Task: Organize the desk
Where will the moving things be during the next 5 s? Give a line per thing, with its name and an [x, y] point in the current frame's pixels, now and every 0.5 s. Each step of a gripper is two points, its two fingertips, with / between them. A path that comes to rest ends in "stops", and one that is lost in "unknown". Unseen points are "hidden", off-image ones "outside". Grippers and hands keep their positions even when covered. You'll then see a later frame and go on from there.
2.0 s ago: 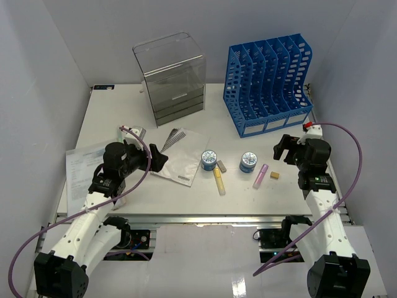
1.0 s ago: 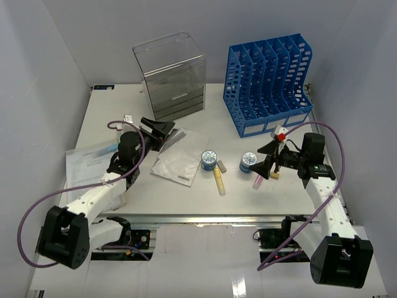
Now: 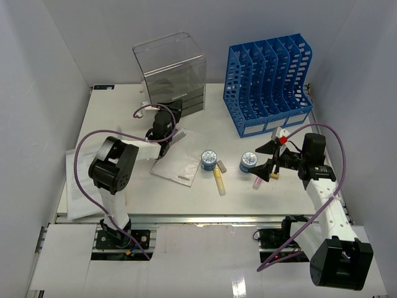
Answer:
blue jar with patterned lid: [209, 160] [209, 160] [209, 160] [209, 160] [209, 160] [209, 160] [209, 160] [209, 160] [208, 160] hidden [181, 99]
robot's left gripper: [179, 104]/[180, 99] [179, 99]/[180, 96] [176, 97]/[176, 96] [174, 101]/[174, 101] [171, 101]/[171, 101] [170, 101]/[170, 101] [170, 99]/[170, 99] [168, 90]/[168, 89] [167, 87]/[167, 86] [168, 83]/[168, 83] [167, 81]/[167, 81]
robot's right gripper: [248, 168]/[255, 150] [248, 169]/[254, 150] [247, 169]/[254, 150] [247, 170]/[254, 151] [233, 157]/[239, 143] [203, 152]/[212, 138] [202, 161]/[214, 147] [204, 164]/[215, 150] [204, 163]/[211, 151] [187, 128]/[191, 112] [181, 109]/[185, 97]

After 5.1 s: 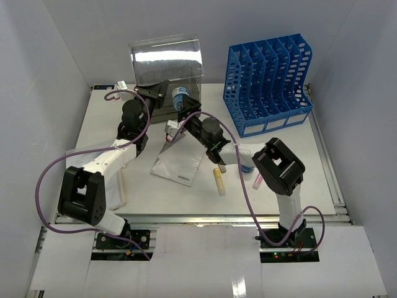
blue jar with patterned lid: [181, 99] [179, 85] [182, 81] [176, 79] [175, 79] [175, 80] [175, 81] [175, 79] [175, 79] [173, 77] [172, 75]
blue jar with patterned lid: [248, 162] [248, 162] [248, 162] [248, 162] [248, 162] [248, 162] [248, 162] [247, 162] [234, 154] [206, 119] [178, 83]
robot's left gripper: [167, 81]/[167, 80] [164, 77]/[164, 77] [164, 77]/[164, 76] [164, 76]/[164, 76] [164, 76]/[164, 76] [164, 76]/[164, 76] [164, 76]/[164, 75] [164, 73]/[164, 73] [164, 72]/[164, 72] [165, 68]/[165, 68] [166, 68]/[166, 67]
robot's right gripper: [179, 106]/[183, 94] [176, 91]/[181, 81] [178, 86]/[183, 73] [188, 103]/[190, 88] [212, 151]/[211, 130] [236, 164]/[248, 150] [245, 164]/[259, 152] [242, 166]/[251, 156] [227, 157]/[231, 143] [190, 119]/[189, 104] [174, 94]/[175, 82]

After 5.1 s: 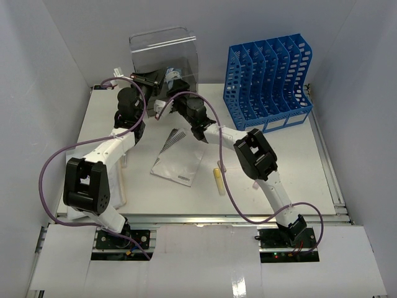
blue jar with patterned lid: [174, 78] [178, 73] [179, 72] [183, 76] [183, 76] [184, 76] [184, 76] [184, 76] [184, 76] [183, 78] [182, 79]
robot's left gripper: [166, 68]/[166, 68] [166, 67]/[166, 66] [150, 96]/[150, 95] [142, 121]/[143, 120] [140, 133]/[142, 132] [161, 136]/[166, 130] [169, 106]/[171, 98] [173, 104]/[175, 97] [171, 97]/[172, 96] [171, 107]/[171, 107] [168, 128]/[171, 116]
robot's right gripper: [174, 88]/[176, 77] [177, 79]/[181, 69] [178, 78]/[183, 67] [179, 83]/[186, 69] [179, 111]/[178, 90] [211, 153]/[212, 133] [230, 161]/[232, 143] [232, 163]/[235, 144] stops

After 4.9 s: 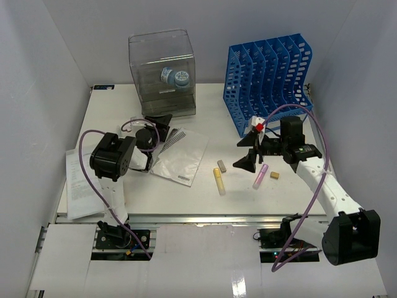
orange highlighter: hidden hidden [125, 155] [127, 154] [136, 155] [146, 125] [151, 107] [155, 103] [157, 106] stops
robot's left gripper: [169, 126]/[171, 115] [149, 121]/[162, 111] [119, 150]/[129, 147] [124, 155]/[130, 153] [136, 155]/[139, 154] [150, 121]/[150, 119] [151, 99]/[151, 96] [159, 107]/[157, 95] [153, 113]/[150, 99] [118, 136]/[132, 130] [109, 150]/[126, 143]
robot's right gripper: [232, 164]/[236, 145] [227, 164]/[238, 152] [228, 162]/[241, 151] [230, 160]/[242, 150] [232, 158]/[245, 148] [232, 157]/[245, 147] [232, 156]/[245, 146] [232, 156]/[245, 147] [222, 177]/[231, 165] [218, 192]/[230, 178] [219, 187]/[226, 179]

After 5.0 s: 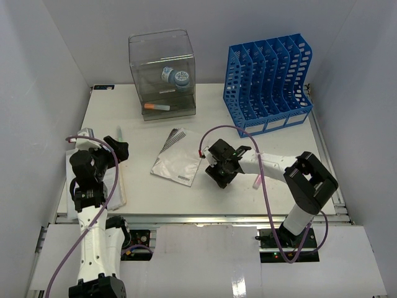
yellow highlighter: [219, 181] [211, 169] [189, 135] [174, 97] hidden [179, 106] stops
green highlighter: [120, 137] [120, 137] [120, 137] [120, 137] [120, 137] [120, 137] [120, 137] [121, 137] [131, 138] [149, 127] [164, 103]
robot's left gripper: [109, 150]/[126, 143] [107, 152]/[125, 144] [107, 152]/[124, 144] [107, 153]/[124, 145] [114, 153]/[129, 145] [112, 135]/[123, 129] [116, 130]/[127, 127] [118, 135]/[123, 134] [131, 136]/[132, 135] [152, 122]/[152, 120] [160, 103]/[160, 94]
robot's right gripper: [219, 187]/[226, 179] [219, 185]/[221, 181] [187, 125]/[188, 120] [177, 100]/[178, 96] [179, 108]/[182, 91] [204, 169]/[201, 150] [229, 172]/[228, 153] [230, 172]/[229, 153] [233, 168]/[233, 150] stops

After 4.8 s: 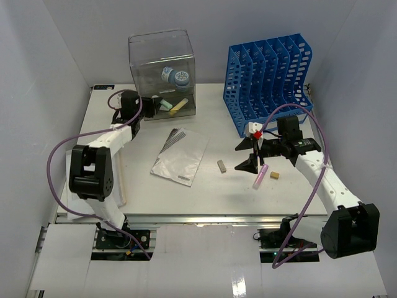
green highlighter: [162, 102] [169, 104] [172, 106] [172, 106] [172, 106] [172, 106] [172, 106] [172, 106] hidden hidden [172, 106]
pink highlighter: [261, 176] [261, 176] hidden hidden [261, 176] [254, 167] [220, 145] [183, 114] hidden hidden [181, 110]
robot's left gripper: [161, 101]/[161, 99] [160, 107]/[159, 93] [116, 117]/[126, 105] [114, 145]/[133, 141] [115, 147]/[134, 144] [116, 148]/[135, 145] [118, 150]/[136, 145] [117, 150]/[135, 145] [117, 150]/[135, 145] [121, 154]/[132, 147] [107, 159]/[110, 144]
robot's right gripper: [234, 167]/[235, 149] [235, 167]/[236, 149] [253, 179]/[254, 158] [269, 193]/[256, 174] [265, 184]/[255, 172] [260, 175]/[257, 171] [221, 147]/[219, 142] [185, 112]/[185, 107] [179, 101]/[179, 95] [180, 115]/[184, 96] [201, 177]/[200, 159]

